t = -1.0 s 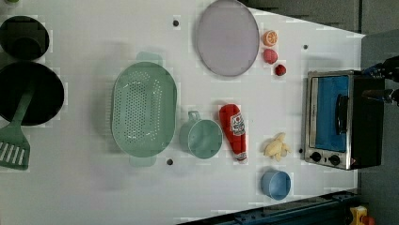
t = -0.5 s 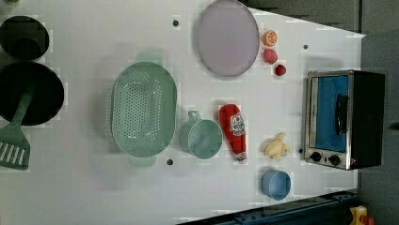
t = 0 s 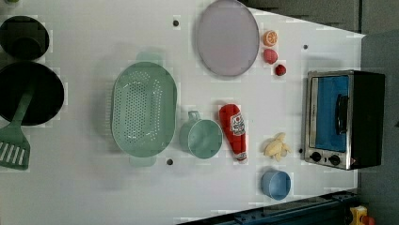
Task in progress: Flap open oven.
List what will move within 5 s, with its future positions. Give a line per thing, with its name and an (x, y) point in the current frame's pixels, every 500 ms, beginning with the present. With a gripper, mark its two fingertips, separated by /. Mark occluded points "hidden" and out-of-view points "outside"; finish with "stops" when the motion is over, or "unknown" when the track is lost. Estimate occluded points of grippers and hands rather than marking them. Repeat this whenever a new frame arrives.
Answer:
blue oven door with black handle: (332, 114) (332, 114) (332, 114) (332, 114) (332, 114) (332, 114) (331, 114) (330, 114) (324, 114) (309, 113) (299, 112)
robot gripper: outside (365, 144)/(367, 139) (364, 138)/(366, 134) (361, 130)/(364, 126) (359, 121)/(362, 119) (345, 121)/(348, 118) (340, 120)/(343, 118) (336, 119)/(339, 117) (320, 118)/(324, 116) (291, 117)/(294, 115) (272, 115)/(276, 112)

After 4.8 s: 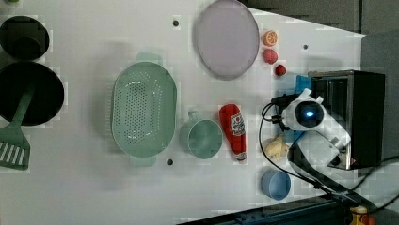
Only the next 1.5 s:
robot gripper: (272, 119)/(276, 117) (271, 108)/(275, 105) (275, 98)/(279, 93) (336, 90)/(340, 82)

